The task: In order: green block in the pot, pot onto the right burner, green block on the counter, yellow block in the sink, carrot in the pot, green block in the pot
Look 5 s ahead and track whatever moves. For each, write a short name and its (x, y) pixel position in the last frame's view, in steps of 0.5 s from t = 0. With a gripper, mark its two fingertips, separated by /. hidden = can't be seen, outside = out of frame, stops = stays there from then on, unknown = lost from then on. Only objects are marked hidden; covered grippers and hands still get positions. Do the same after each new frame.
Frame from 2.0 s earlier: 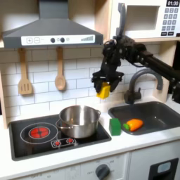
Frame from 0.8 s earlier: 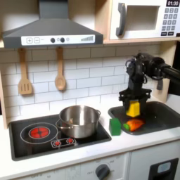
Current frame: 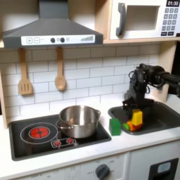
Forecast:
yellow block: (136, 117) (138, 122) (140, 123) (138, 130) stops
gripper: (130, 117)/(140, 116) (132, 121)/(142, 120) (134, 123)/(144, 122) (128, 119)/(142, 119) (121, 112)/(134, 112) (120, 114)/(133, 116) (125, 122)/(138, 125) (132, 121)/(145, 124) (130, 118)/(142, 122) (129, 120)/(142, 123) (129, 121)/(141, 125)

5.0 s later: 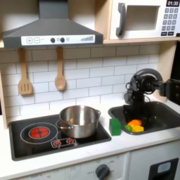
orange toy carrot: (134, 125) (133, 125) (134, 126) (134, 126) (133, 119) (130, 111) (131, 103) (127, 98) (115, 97) (102, 96) (90, 99)
gripper: (129, 121)/(141, 125) (128, 123)/(140, 127) (130, 125)/(139, 127) (130, 124)/(139, 127) (129, 117)/(138, 119) (126, 109)/(135, 111) (127, 100)/(137, 102) (121, 95)/(131, 97) (107, 95)/(118, 95) (94, 93)/(104, 93) (81, 96)/(91, 96)

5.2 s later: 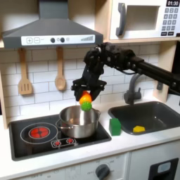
orange toy carrot: (86, 101) (83, 109) (82, 114) (79, 118) (77, 122) stops
gripper: (78, 98)/(88, 98) (76, 109)/(86, 108) (75, 110)/(84, 110) (75, 111)/(89, 110) (81, 103)/(95, 102) (97, 101)/(112, 100) (107, 108)/(122, 107) (111, 114)/(126, 113) (111, 121)/(125, 120) (110, 129)/(124, 127) (113, 133)/(123, 132)

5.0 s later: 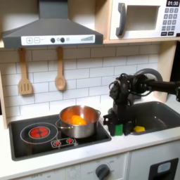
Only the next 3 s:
orange toy carrot: (79, 122) (79, 122) (79, 122) (78, 122) (77, 122) (75, 123) (73, 123)
green block: (118, 127) (120, 123) (118, 109) (109, 100) (102, 107) (96, 114) (90, 122)
gripper: (113, 133)/(123, 132) (116, 127)/(123, 126) (113, 113)/(120, 112) (100, 103)/(107, 102) (86, 102)/(93, 102) (80, 107)/(88, 106) (76, 108)/(89, 107)

